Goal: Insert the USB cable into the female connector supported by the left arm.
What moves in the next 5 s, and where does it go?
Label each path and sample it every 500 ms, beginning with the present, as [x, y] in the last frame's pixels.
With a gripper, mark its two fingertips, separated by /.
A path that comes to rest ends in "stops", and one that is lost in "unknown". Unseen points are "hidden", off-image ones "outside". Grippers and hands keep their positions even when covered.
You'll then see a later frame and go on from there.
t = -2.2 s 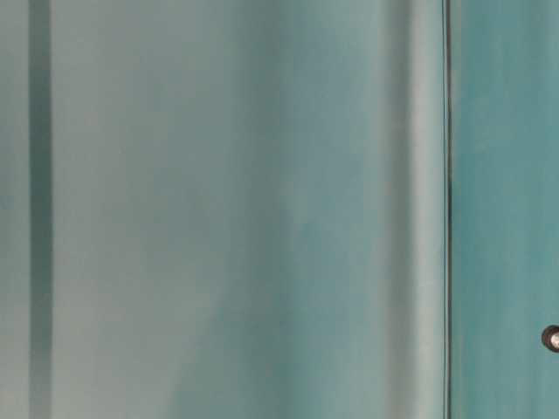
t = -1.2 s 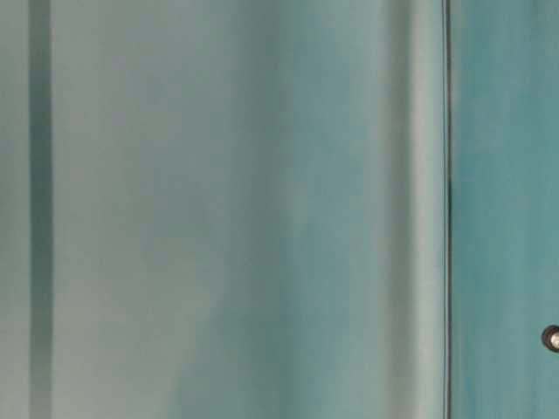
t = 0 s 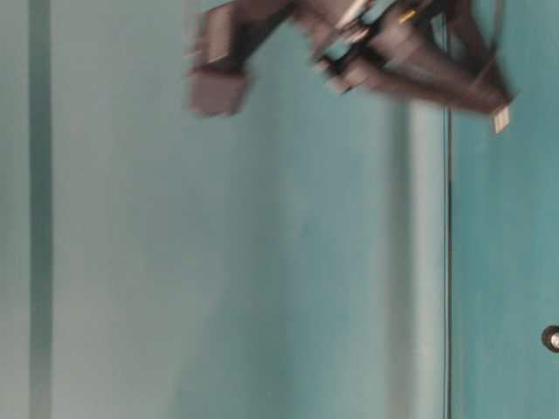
black USB cable with silver plug: [499, 94] [453, 197] [500, 255] hidden hidden hidden hidden hidden hidden hidden hidden
black robot gripper: [500, 111]/[511, 99] [454, 225]/[464, 215] [506, 291]/[517, 281] outside outside outside outside outside outside outside outside

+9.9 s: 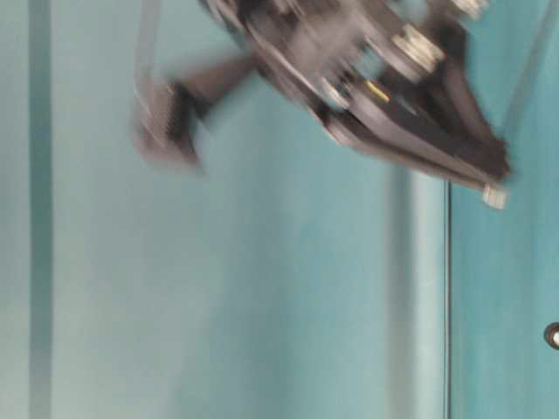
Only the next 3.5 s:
black USB cable with silver plug: [503, 161] [428, 72] [445, 24] hidden hidden hidden hidden hidden
black robot gripper: [495, 187]/[507, 173] [415, 94]/[427, 83] [440, 30]/[451, 21] outside outside outside outside outside

